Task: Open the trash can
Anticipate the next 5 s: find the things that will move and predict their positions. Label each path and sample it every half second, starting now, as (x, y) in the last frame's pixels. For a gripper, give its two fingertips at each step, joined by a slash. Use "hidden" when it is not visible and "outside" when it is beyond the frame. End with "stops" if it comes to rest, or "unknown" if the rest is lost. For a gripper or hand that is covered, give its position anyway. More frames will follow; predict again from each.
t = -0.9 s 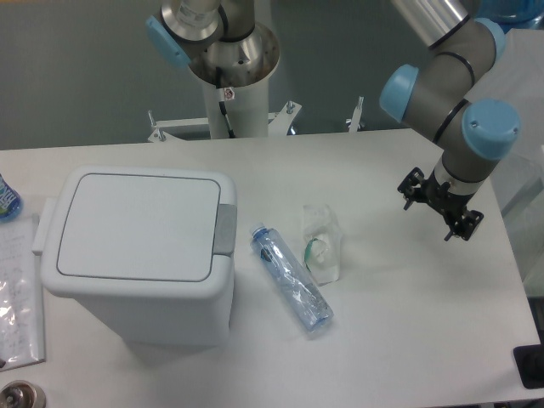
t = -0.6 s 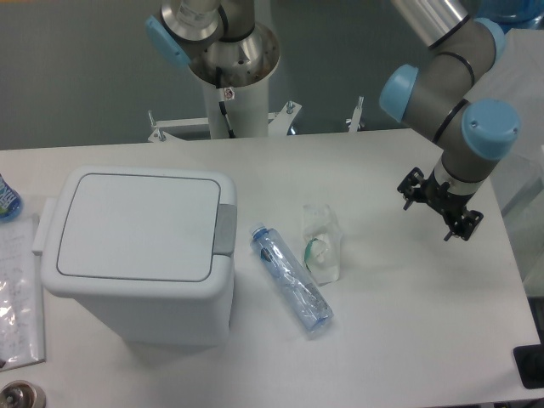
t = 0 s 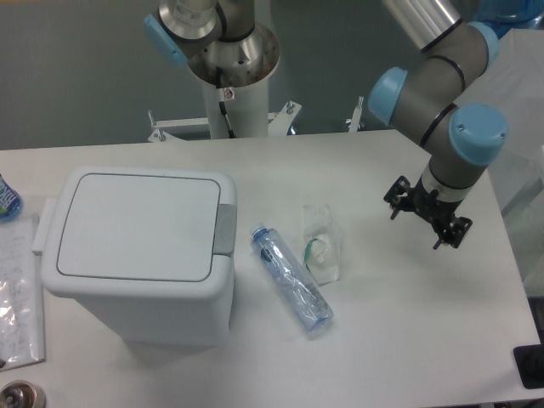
white trash can lid: (139, 227) (139, 227) (139, 227) (139, 227) (139, 227) (139, 227) (86, 200) (60, 189) (57, 189) stops
gripper: (436, 243)/(397, 216) (414, 267)/(369, 245) (385, 282)/(335, 263) (332, 283)/(278, 261) (314, 275)/(256, 252) (292, 260)/(233, 235) (286, 261)/(228, 236) (287, 262)/(229, 237) (323, 263)/(265, 240) (394, 268)/(338, 246) (431, 269)/(377, 249)

